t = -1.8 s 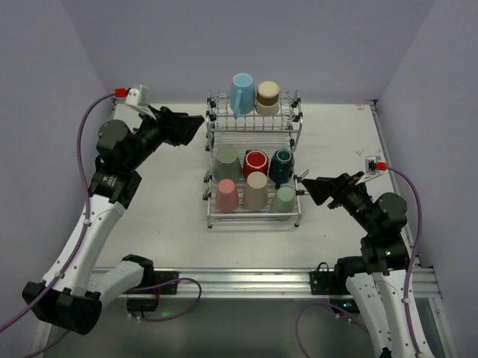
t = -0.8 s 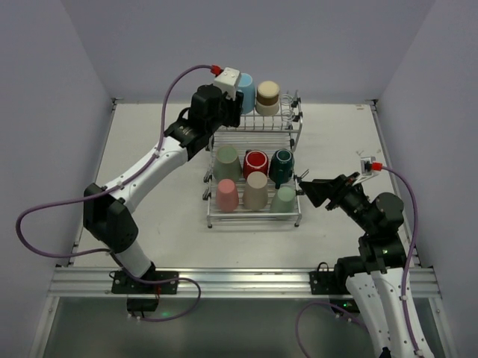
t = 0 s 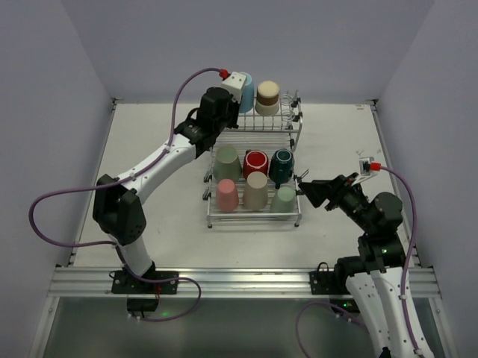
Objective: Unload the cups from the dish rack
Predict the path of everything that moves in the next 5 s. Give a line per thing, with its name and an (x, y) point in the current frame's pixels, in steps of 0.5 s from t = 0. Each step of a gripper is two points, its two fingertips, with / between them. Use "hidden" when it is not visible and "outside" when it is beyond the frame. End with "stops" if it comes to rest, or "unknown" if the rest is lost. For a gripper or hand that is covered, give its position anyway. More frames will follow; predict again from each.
light blue mug: (242, 93) (237, 91) (229, 90) (219, 107) (219, 129) (224, 138) (221, 143) (254, 125) (335, 110) (344, 134) (328, 146)
robot's left gripper: (234, 110)/(237, 111) (230, 110)/(233, 111) (224, 106)/(227, 107) (209, 126)/(212, 127) (217, 152)/(219, 154) (222, 161)/(223, 162) (221, 161)/(223, 165) (204, 159)/(219, 180) (180, 179)/(202, 195) (182, 184)/(203, 200) (182, 184)/(204, 199)
robot's right gripper: (300, 183)/(312, 181) (298, 182)/(310, 180) (295, 180)/(306, 178) (271, 181)/(274, 175) (248, 161)/(249, 154) (236, 149)/(236, 144) (225, 145)/(224, 145) (230, 142)/(231, 142) (354, 98)/(357, 99) (331, 133)/(333, 134) (318, 142)/(319, 143)

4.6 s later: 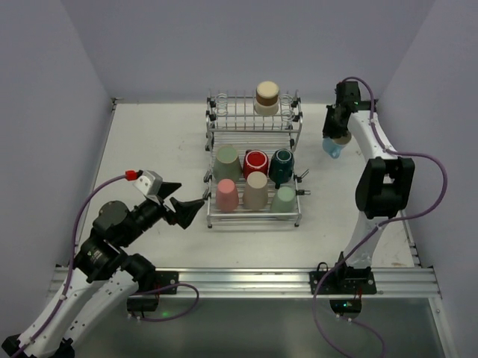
light blue mug: (336, 143) (325, 148) stops
cream cup with brown band: (267, 98) (267, 98) (267, 98) (267, 98) (267, 98) (267, 98) (267, 98) (262, 106) (249, 129) (246, 146) (259, 148)
robot's left gripper: (182, 184)/(203, 200) (182, 183)/(204, 199) (182, 182)/(204, 196) (190, 168)/(213, 179) (236, 107)/(261, 114) (253, 82)/(281, 92) (255, 86)/(281, 97) (256, 95)/(275, 104) (234, 115)/(248, 124) (241, 137)/(248, 144) (241, 141)/(246, 147)
robot's right gripper: (326, 137)/(328, 137) (315, 144)/(317, 144) (310, 141)/(323, 144) (315, 129)/(338, 137) (305, 156)/(323, 157) (299, 164)/(316, 161) (298, 166)/(314, 162) (296, 165)/(309, 162) (269, 171)/(275, 165) (258, 165)/(261, 155) (248, 158)/(248, 157)

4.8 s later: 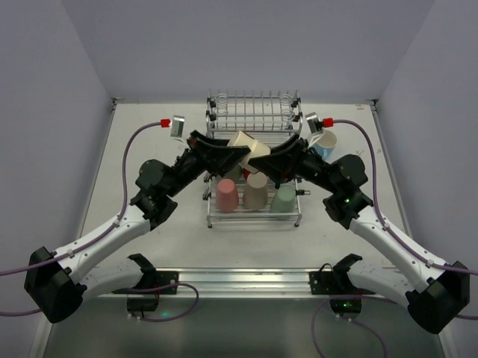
cream cup with brown band: (249, 151) (275, 142) (322, 137) (358, 140) (357, 144) (356, 147) stops
robot's left gripper: (243, 141)/(249, 147) (220, 135)/(234, 147) (180, 170)/(204, 183) (180, 186)/(204, 200) (179, 186)/(202, 202) (180, 186)/(203, 201) (182, 185)/(205, 199) (204, 186)/(225, 200) (243, 174)/(265, 190) (247, 172)/(270, 187) (252, 175)/(267, 185)
robot's right gripper: (250, 160)/(251, 155) (255, 157)/(255, 157) (331, 130)/(332, 130) (355, 135)/(357, 135) (349, 144)/(351, 145) (346, 147)/(348, 148) (342, 134)/(357, 141) (328, 136)/(344, 146) (317, 167)/(332, 169) (311, 177)/(324, 176) (309, 178)/(323, 177)

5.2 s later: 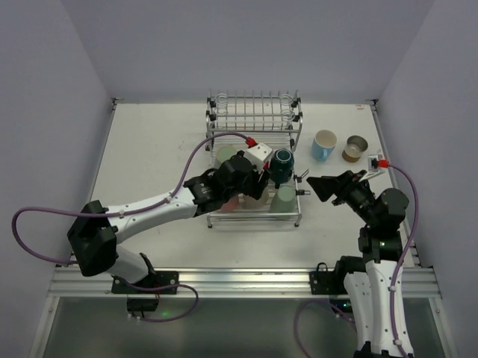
tall beige tumbler: (255, 189) (255, 159) (269, 170) (283, 163) (316, 140) (338, 164) (330, 175) stops
robot's left gripper: (251, 172)/(266, 182) (239, 144)/(256, 156) (252, 156)/(264, 168) (242, 160)/(260, 179) (201, 172)/(225, 189) (193, 181)/(218, 199) (197, 188)/(220, 206) (200, 190)/(223, 207) (208, 187)/(231, 202) (214, 183)/(239, 196) (220, 180)/(238, 188)
robot's right gripper: (309, 177)/(321, 176) (289, 182)/(293, 179) (277, 184)/(276, 179) (279, 173)/(278, 172) (319, 133)/(322, 133) (329, 168)/(332, 168) (318, 176)/(321, 176) (311, 173)/(323, 173) (314, 152)/(337, 154) (293, 184)/(310, 180) (285, 191)/(297, 184)

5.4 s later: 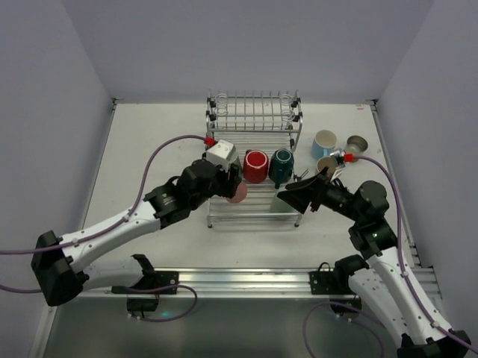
pink cup: (234, 189) (241, 174) (250, 177) (270, 163) (324, 168) (358, 177) stops
robot's left gripper: (224, 171)/(239, 178) (221, 153)/(235, 161) (235, 161)/(246, 170) (215, 165)/(237, 180) (193, 182)/(217, 197) (193, 184)/(216, 201) (196, 186)/(219, 203) (210, 189)/(230, 207) (248, 192)/(266, 209) (277, 187)/(297, 206) (280, 190)/(293, 202)
robot's right gripper: (278, 193)/(285, 186) (265, 190)/(268, 183) (254, 186)/(254, 182) (268, 158)/(270, 158) (359, 154)/(361, 155) (347, 175)/(350, 176) (345, 176)/(348, 178) (353, 161)/(366, 168) (338, 157)/(357, 166) (314, 179)/(329, 179) (313, 181)/(326, 179)

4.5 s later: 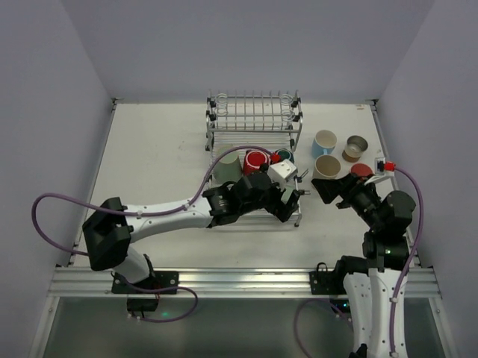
small mint green cup: (283, 202) (283, 202) (283, 189) (286, 178) (294, 180) hidden (368, 160) (367, 160) (366, 161) (365, 165) (363, 170)
robot's left gripper: (277, 187)/(297, 206) (280, 190)/(293, 202) (274, 179)/(288, 191) (277, 167)/(290, 179) (274, 167)/(287, 179) (241, 168)/(262, 187) (200, 191)/(223, 210) (198, 198)/(220, 218) stops
robot's right gripper: (314, 179)/(329, 179) (313, 181)/(326, 179) (310, 183)/(322, 181) (295, 194)/(298, 189) (292, 191)/(292, 190) (308, 153)/(310, 153) (358, 160)/(360, 161) (357, 161)/(360, 162) (354, 159)/(357, 160) (354, 162)/(356, 162) (351, 167)/(353, 168)

